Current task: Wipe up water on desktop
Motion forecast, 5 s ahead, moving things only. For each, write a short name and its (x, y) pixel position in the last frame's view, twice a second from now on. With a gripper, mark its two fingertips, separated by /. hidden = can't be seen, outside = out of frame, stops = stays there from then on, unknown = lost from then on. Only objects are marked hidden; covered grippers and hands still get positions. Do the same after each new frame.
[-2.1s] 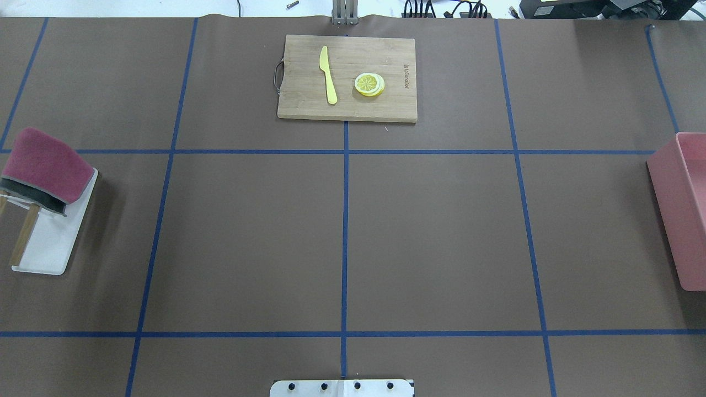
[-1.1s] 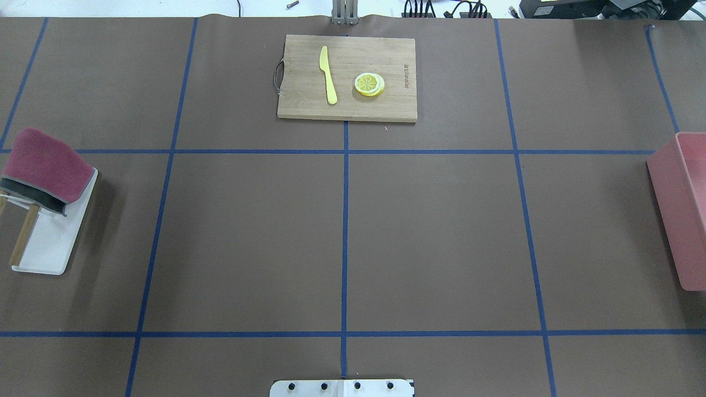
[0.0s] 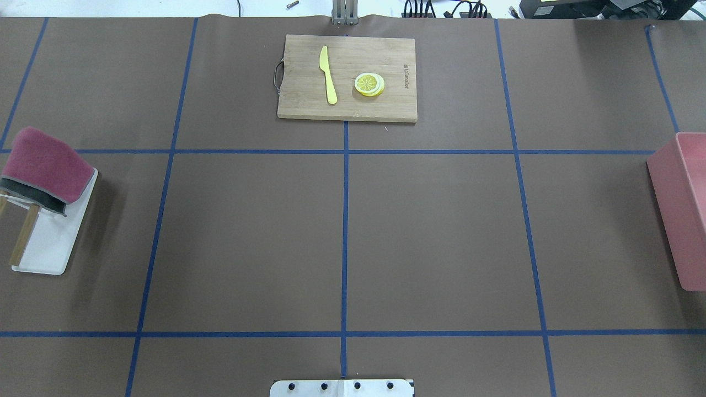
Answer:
pink and grey cloth: (46, 170) (46, 170) (46, 170) (46, 170) (47, 169) (46, 166) (40, 150) (34, 115) (77, 105) (160, 107) (242, 108)
robot's left gripper: outside outside outside/(2, 138) (2, 149)/(36, 152) (26, 153)/(33, 153) (27, 153)/(29, 153) (9, 134)/(10, 134) (13, 100)/(15, 99) (53, 84)/(54, 84) (145, 92)/(146, 91) (246, 95)/(247, 94)
robot's right gripper: outside outside outside outside outside outside outside outside (668, 131)/outside (578, 122)/(618, 111) (478, 135)/(520, 120)

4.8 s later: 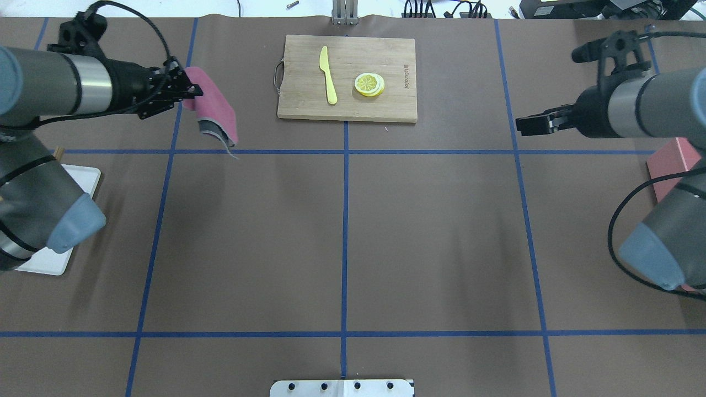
pink and grey cloth: (213, 108) (280, 108) (326, 106) (356, 114) (375, 135) (380, 144) (378, 160) (377, 175) (377, 186) (393, 167) (409, 148)
robot's left gripper: (200, 93)/(202, 92) (286, 94)/(287, 93) (319, 78)/(320, 77) (349, 90)/(350, 89) (371, 114)/(372, 112) (374, 119)/(375, 117) (373, 120)/(374, 118) (371, 121)/(372, 119) (340, 129)/(359, 109) (263, 119)/(302, 102) (134, 87)/(177, 87)
robot's right gripper: (518, 125)/(560, 113) (428, 158)/(469, 138) (397, 190)/(436, 165) (387, 192)/(421, 168) (378, 189)/(412, 166) (383, 181)/(404, 166) (392, 172)/(396, 169) (393, 169)/(395, 168) (396, 160)/(397, 159) (405, 135)/(407, 134) (427, 106)/(429, 105)

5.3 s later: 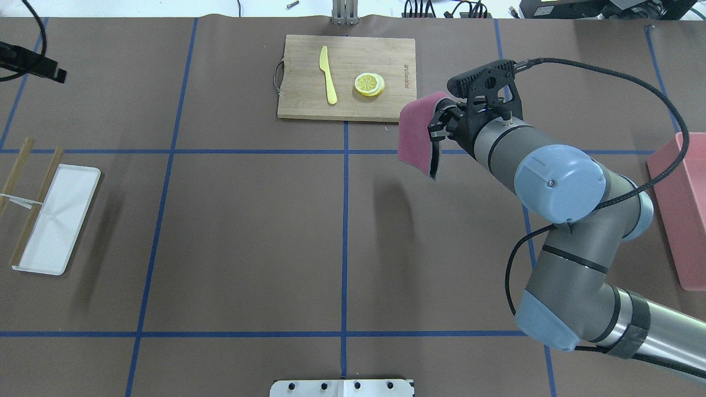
pink and grey cloth: (420, 135) (454, 162) (478, 189) (478, 202) (415, 194) (346, 186) (401, 208) (465, 233) (508, 250) (491, 244) (404, 224)
robot's left gripper: (20, 67)/(65, 79) outside outside outside outside stops
robot's right gripper: (442, 106)/(443, 105) (478, 131)/(479, 131) (521, 175)/(523, 175) (494, 213)/(495, 213) (393, 209)/(394, 209) (314, 186)/(315, 187) (388, 216)/(390, 216) (490, 246)/(492, 246) (568, 262)/(570, 262) (488, 250)/(489, 250) (384, 232)/(386, 232)

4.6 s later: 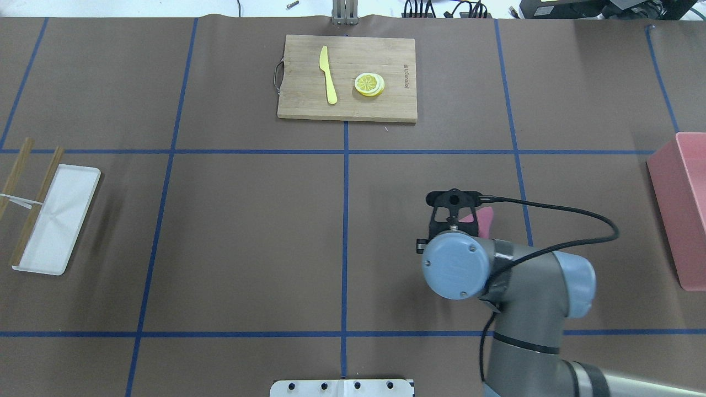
pink and grey cloth: (466, 234) (386, 220) (345, 211) (398, 233) (459, 256) (516, 277) (484, 266) (413, 238) (352, 223) (393, 209) (511, 191)
robot's right gripper: (453, 245)/(454, 245) (362, 227)/(364, 227) (326, 216)/(327, 216) (398, 235)/(400, 235) (501, 265)/(502, 265) (557, 288)/(559, 288) (482, 271)/(483, 271) (392, 241)/(393, 241) (330, 219)/(332, 219) (367, 187)/(368, 188) (501, 168)/(502, 168)

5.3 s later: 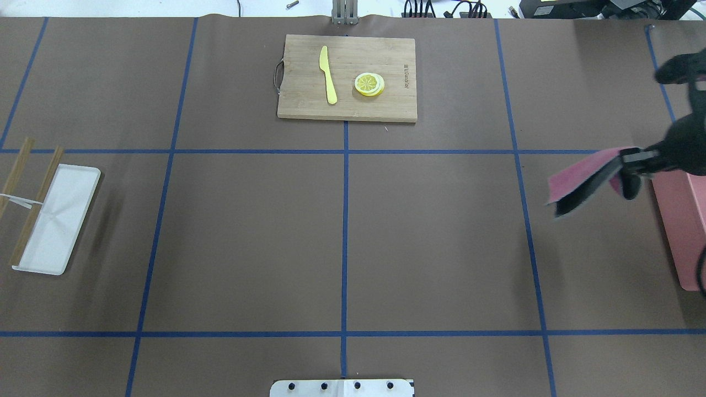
robot's right gripper: (617, 173)/(619, 173) outside outside outside outside outside outside outside outside outside outside

